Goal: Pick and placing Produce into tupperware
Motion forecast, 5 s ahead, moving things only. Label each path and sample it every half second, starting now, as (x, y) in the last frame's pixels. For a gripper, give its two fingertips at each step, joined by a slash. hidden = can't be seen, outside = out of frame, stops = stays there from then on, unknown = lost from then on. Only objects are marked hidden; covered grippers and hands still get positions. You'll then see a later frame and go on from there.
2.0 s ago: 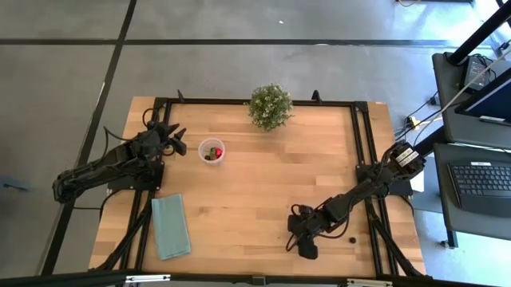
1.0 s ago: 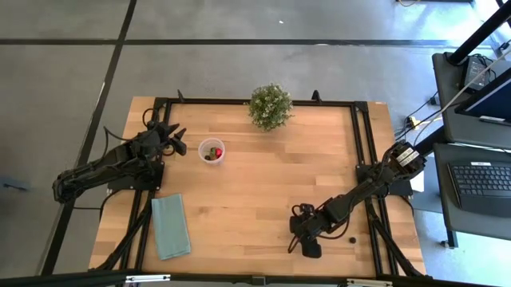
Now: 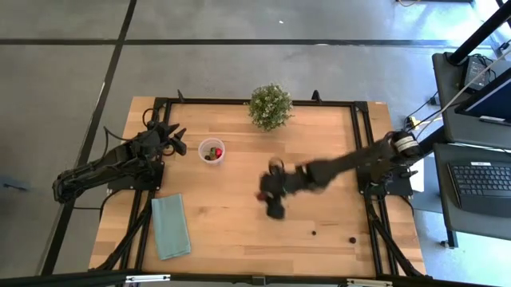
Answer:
red strawberry: (261, 196) (225, 130) (209, 144) (212, 148) stops
robot's right gripper: (259, 200)/(260, 193) (223, 136)/(225, 129) (207, 148)/(210, 142) (210, 152)/(212, 145) (209, 153)/(213, 141) (233, 170)/(235, 156) (292, 219)/(295, 204) (313, 239)/(314, 224) (311, 240)/(314, 227) stops

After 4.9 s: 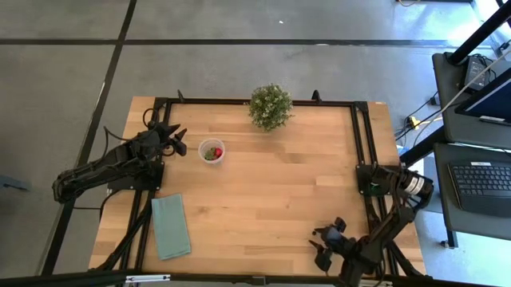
small dark berry: (314, 233) (314, 233) (314, 233) (314, 233) (307, 206) (256, 156) hidden hidden hidden hidden hidden
robot's right gripper: (309, 240)/(315, 230) (307, 239)/(313, 229) (312, 239)/(316, 232) (316, 236)/(317, 234) (305, 206)/(307, 204) (255, 155)/(256, 152) (215, 146)/(216, 143) (213, 148)/(214, 145) stops

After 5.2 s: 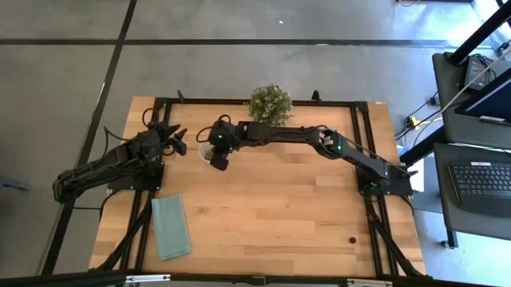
robot's right gripper: (213, 151)/(214, 147) (212, 152)/(215, 146) (209, 147)/(212, 140) (227, 164)/(231, 154) (275, 177)/(283, 168) (296, 217)/(303, 208) (335, 246)/(343, 239) (351, 243)/(357, 237) (369, 250)/(372, 241) (371, 248)/(371, 238) (368, 245)/(364, 234)

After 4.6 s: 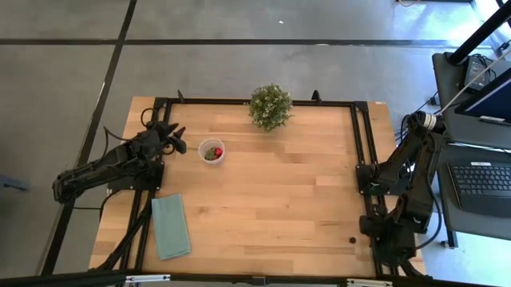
robot's right gripper: (371, 247)/(370, 237) (367, 242)/(363, 232) (359, 241)/(355, 231) (356, 247)/(353, 237) (355, 246)/(351, 236) (355, 245)/(353, 237) (355, 245)/(353, 238) (356, 246)/(352, 236) (356, 248)/(351, 239) (355, 247)/(351, 239) (354, 243)/(352, 238)

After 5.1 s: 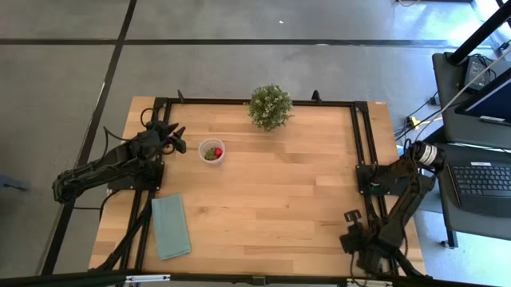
larger dark berry: hidden hidden (251, 161) (211, 131) hidden hidden hidden hidden hidden (218, 155) (218, 155)
robot's left gripper: (179, 124)/(184, 128) (179, 125)/(184, 128) (179, 124)/(184, 128) (179, 125)/(184, 128) (178, 126)/(184, 129) (178, 126)/(184, 129) (178, 126)/(184, 129) (179, 124)/(184, 128) (183, 119)/(189, 123) (184, 114)/(189, 118) (184, 114)/(188, 118)
robot's right gripper: (351, 240)/(350, 235) (315, 207)/(314, 202) (246, 154)/(247, 148) (208, 131)/(210, 126) (206, 140)/(208, 136) (212, 150)/(214, 146) (211, 152)/(214, 146) (203, 147)/(208, 137) (215, 116)/(220, 104) (271, 82)/(279, 68) (312, 92)/(321, 79)

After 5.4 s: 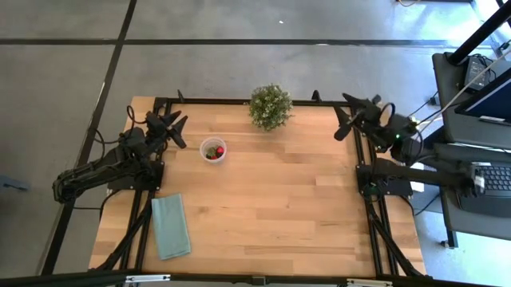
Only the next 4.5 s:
robot's left gripper: (182, 112)/(187, 116) (183, 113)/(188, 118) (185, 116)/(191, 121) (185, 116)/(190, 121) (186, 118)/(191, 123) (187, 120)/(192, 125) stops
robot's right gripper: (332, 102)/(342, 93) (337, 112)/(346, 105) (335, 117)/(343, 111) (338, 118)/(346, 112) (336, 119)/(345, 113) (336, 119)/(344, 113) (335, 121)/(343, 115) stops

